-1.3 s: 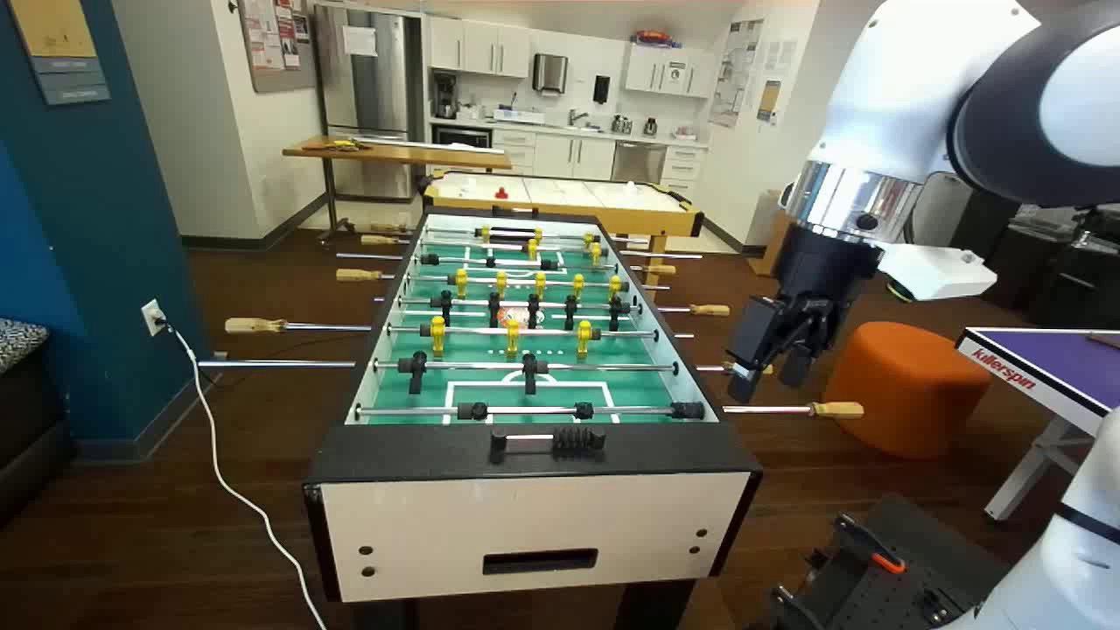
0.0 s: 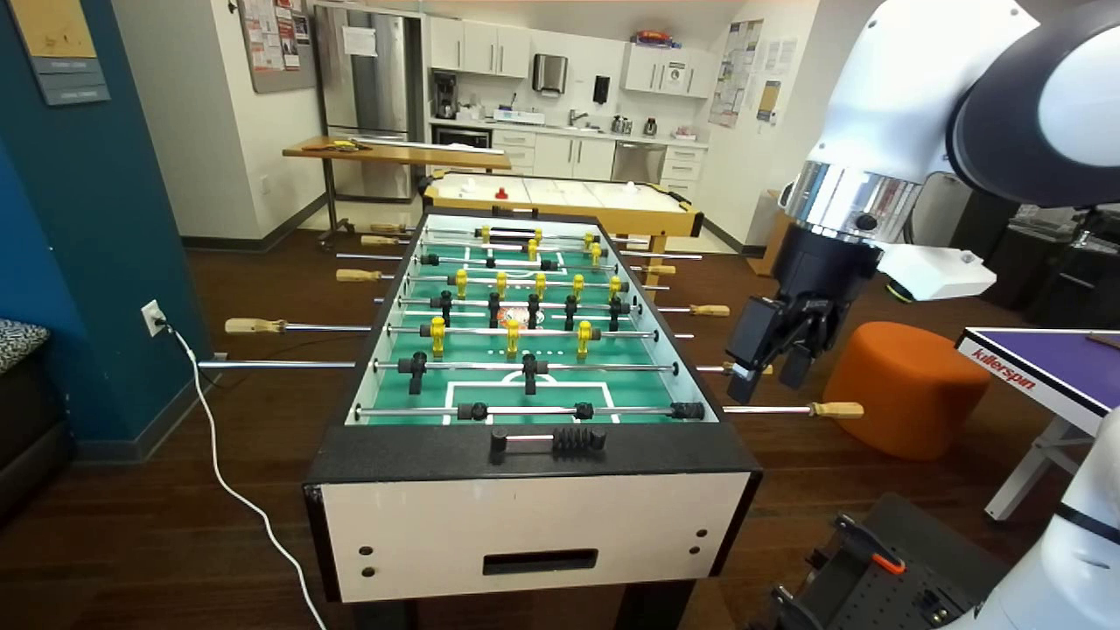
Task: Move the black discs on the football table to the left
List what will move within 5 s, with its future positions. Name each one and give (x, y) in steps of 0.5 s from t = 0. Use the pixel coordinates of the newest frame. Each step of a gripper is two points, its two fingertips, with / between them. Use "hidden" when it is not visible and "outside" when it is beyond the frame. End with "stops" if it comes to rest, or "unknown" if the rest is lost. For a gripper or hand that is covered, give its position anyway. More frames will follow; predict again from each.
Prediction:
gripper: (781, 382)/(736, 396) (772, 381)/(724, 392) (679, 369)/(625, 367) (648, 395)/(593, 393) (650, 394)/(603, 392) (626, 393)/(612, 393) (603, 405)/(603, 405) (594, 416)/(594, 416) (595, 419)/(594, 419) (591, 424)/(590, 424) (583, 428)/(583, 428)

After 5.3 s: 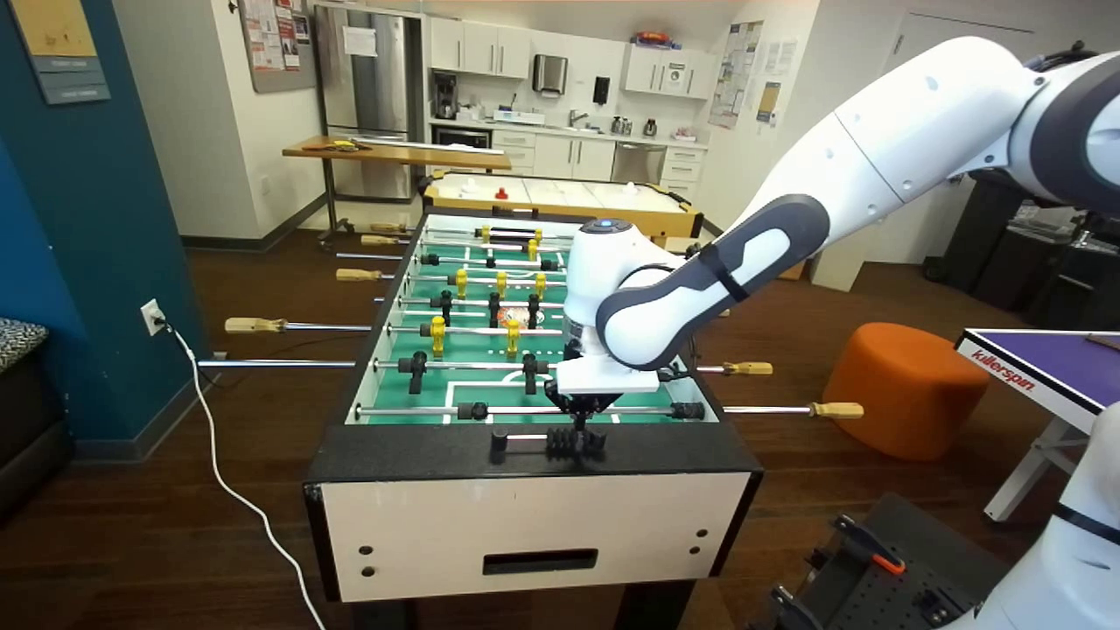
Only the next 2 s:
black scoring discs: (562, 441) (547, 442) (530, 443) (521, 443) (521, 443)
gripper: (578, 426)/(577, 426) (563, 425)/(563, 425) (545, 425)/(544, 425) (533, 421)/(533, 421) (554, 392)/(553, 392)

